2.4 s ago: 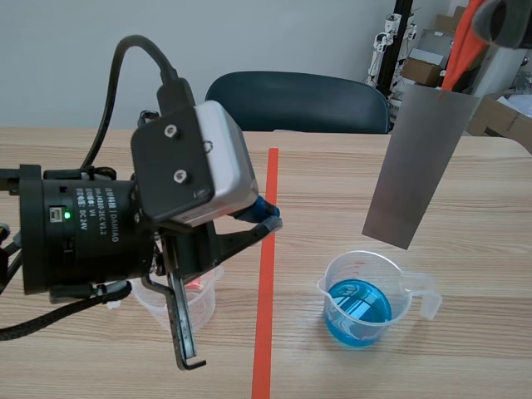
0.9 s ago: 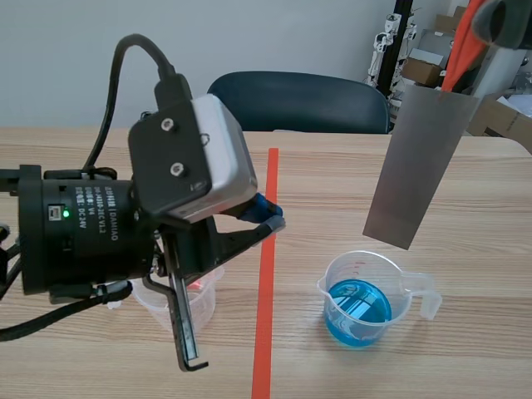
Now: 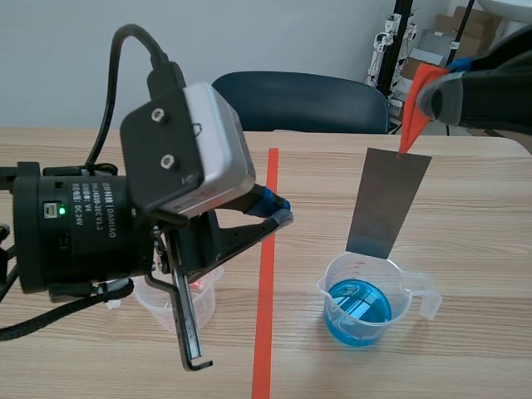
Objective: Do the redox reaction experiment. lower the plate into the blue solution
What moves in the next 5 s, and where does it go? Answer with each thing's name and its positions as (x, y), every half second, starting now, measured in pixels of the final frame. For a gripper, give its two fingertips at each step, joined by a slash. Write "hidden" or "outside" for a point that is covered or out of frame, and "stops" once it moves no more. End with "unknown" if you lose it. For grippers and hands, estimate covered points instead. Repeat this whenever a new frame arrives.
metal plate with orange tab: (390, 190) (387, 185) (416, 119) (405, 120) (406, 127) (401, 147) (395, 174) (383, 198) (384, 215) (385, 225) (371, 235)
robot's left gripper: (274, 205)/(274, 205) (270, 208)/(273, 214) (237, 216)/(265, 282) (160, 256)/(188, 326) (62, 315)/(86, 378) outside outside outside outside stops
robot's right gripper: (421, 118)/(421, 116) (414, 125)/(414, 123) (462, 29)/(462, 28) outside outside (440, 32)/(440, 32) (425, 91)/(425, 90) (412, 126)/(412, 125) (406, 153)/(406, 151) (404, 166)/(404, 165) (388, 176)/(388, 175)

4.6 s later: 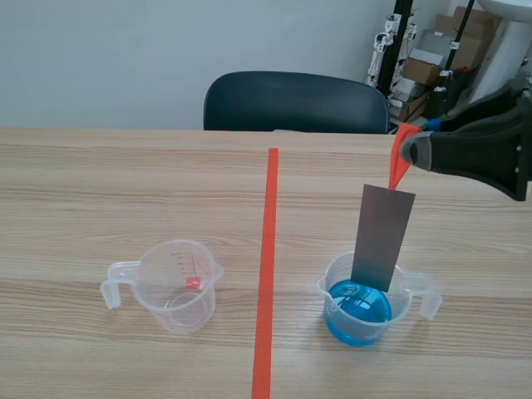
metal plate with orange tab: (385, 226) (367, 238) (368, 255) (370, 267) (377, 270) (387, 268) (384, 269) (380, 270) (377, 271) stops
robot's right gripper: (401, 168)/(401, 167) (385, 184)/(385, 183) (383, 205)/(383, 203) (396, 218)/(396, 216) (400, 234)/(400, 232) (415, 230)/(416, 228) (402, 233)/(402, 232) stops

